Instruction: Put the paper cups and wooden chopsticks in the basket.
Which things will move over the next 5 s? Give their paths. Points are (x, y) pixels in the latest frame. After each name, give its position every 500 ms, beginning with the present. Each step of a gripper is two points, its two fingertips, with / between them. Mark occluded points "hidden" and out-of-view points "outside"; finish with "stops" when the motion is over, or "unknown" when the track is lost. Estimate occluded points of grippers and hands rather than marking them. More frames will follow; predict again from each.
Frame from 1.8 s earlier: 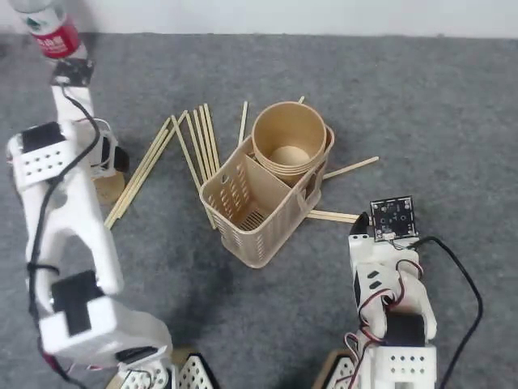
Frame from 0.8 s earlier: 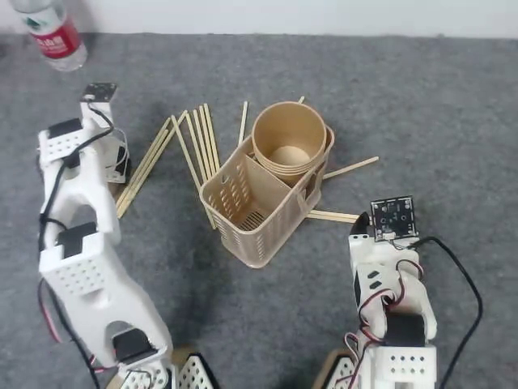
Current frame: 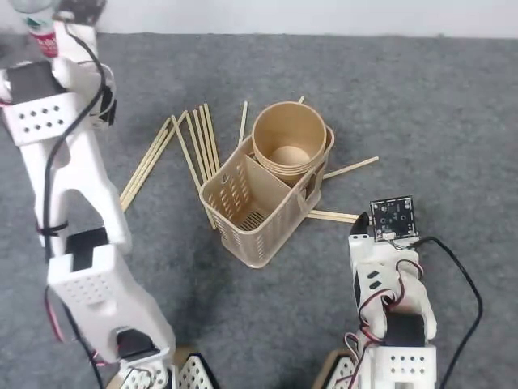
brown paper cup: (65, 105) (79, 77) (180, 76) (207, 88) (235, 100) (262, 113) (279, 129) (288, 137) stops
left gripper: (95, 118)/(111, 118) (119, 88)/(138, 92) (222, 97)/(240, 107) (245, 112)/(262, 121) (269, 126)/(284, 136) (293, 141)/(306, 150) (295, 139)/(327, 157) (296, 120)/(343, 140) (284, 115)/(332, 130) (273, 122)/(316, 134) (269, 121)/(310, 133)
right gripper: (365, 212)/(380, 213) (365, 212)/(380, 213) (365, 212)/(380, 213) (369, 212)/(384, 213) (373, 211)/(388, 213) stops

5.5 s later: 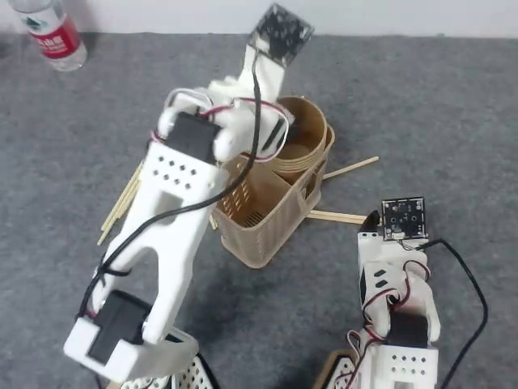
brown paper cup: (290, 136) (291, 140) (290, 140) (290, 140) (287, 140) (296, 149) (328, 182) (375, 235) (407, 245) (433, 221) (443, 205)
stack of brown paper cups: (289, 144) (291, 147) (289, 146) (289, 146) (286, 146) (295, 154) (326, 184) (372, 235) (403, 245) (430, 223) (440, 208)
beige plastic basket: (267, 193) (267, 194) (267, 194) (267, 194) (266, 194) (271, 192) (299, 203) (343, 240) (372, 246) (392, 236) (399, 229)
left gripper: (255, 117)/(296, 127) (248, 113)/(292, 123) (220, 83)/(274, 95) (246, 113)/(291, 119) (258, 133)/(286, 141) (273, 140)/(290, 149) (305, 165)/(318, 176) (357, 204)/(365, 217) (387, 214)/(395, 231) (405, 194)/(424, 220) (344, 154)/(379, 182)
right gripper: (376, 211)/(392, 212) (376, 211)/(392, 212) (376, 211)/(392, 212) (376, 211)/(392, 212) (376, 211)/(392, 212) (376, 211)/(392, 212) (433, 217)/(449, 225) (482, 223)/(497, 245) (509, 236)/(514, 256) (516, 242)/(516, 260) (516, 241)/(516, 259)

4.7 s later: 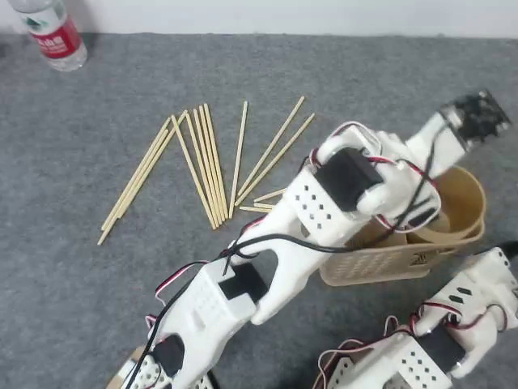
brown paper cup: (444, 206) (443, 204) (443, 203) (443, 203) (443, 203) (443, 203) (443, 203) (443, 203) (443, 203) (437, 201) (454, 208)
left gripper: (410, 180)/(437, 211) (299, 136)/(340, 163) (188, 92)/(243, 114) (141, 112)/(197, 127) (137, 175)/(186, 182) (138, 218)/(182, 221) (147, 228)/(190, 232) (153, 230)/(196, 234) stops
right gripper: (516, 242)/(516, 260) (516, 241)/(516, 258) (516, 239)/(516, 257) (516, 235)/(516, 252) (516, 230)/(516, 246) (516, 222)/(516, 237) (512, 196)/(516, 211) (495, 172)/(516, 186) (474, 182)/(516, 194) (456, 205)/(484, 215) (475, 213)/(487, 220)

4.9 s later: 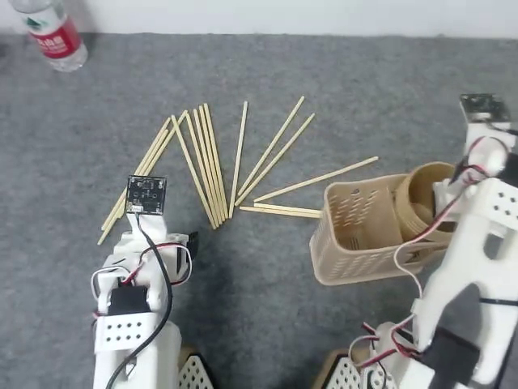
brown paper cup: (439, 203) (515, 226) (515, 224) (515, 222) stops
stack of brown paper cups: (435, 207) (511, 229) (511, 227) (511, 225) stops
beige plastic basket: (393, 228) (461, 233) (461, 232) stops
right gripper: (465, 207)/(479, 214) (516, 236)/(516, 246) (516, 233)/(516, 247) (483, 210)/(495, 217) (425, 175)/(456, 166) (369, 172)/(401, 154) (314, 190)/(335, 169) (291, 212)/(307, 194) (287, 220)/(298, 203) (289, 221)/(296, 207) (289, 217)/(294, 209)

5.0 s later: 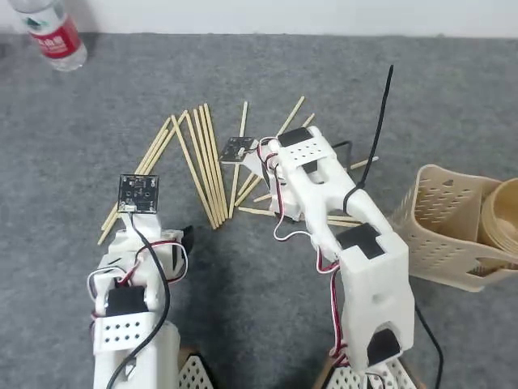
wooden chopstick: (326, 216) (322, 210) (325, 186) (373, 167) (416, 152) (438, 154) (460, 157) (466, 159) (474, 159) (477, 171) (462, 201)
right gripper: (289, 217)/(294, 209) (287, 205)/(292, 197) (287, 172)/(291, 163) (321, 142)/(331, 133) (372, 124)/(385, 118) (414, 127)/(429, 126) (457, 130)/(472, 135) (469, 133)/(485, 140) (479, 131)/(494, 139) (485, 139)/(499, 146) (469, 166)/(482, 172)

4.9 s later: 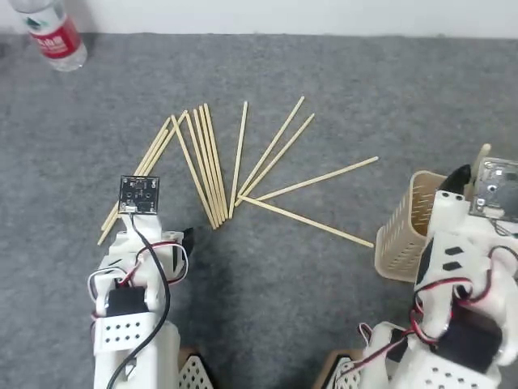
wooden chopstick: (462, 201) (462, 203) hidden hidden hidden hidden (447, 246) stops
right gripper: (469, 166)/(482, 172) (469, 166)/(483, 173) (472, 165)/(513, 188) (444, 140)/(493, 153) (415, 115)/(473, 118) (337, 125)/(379, 110) (283, 166)/(306, 144) (279, 200)/(294, 181) (282, 220)/(291, 207) (287, 209)/(292, 201) (284, 207)/(289, 199)

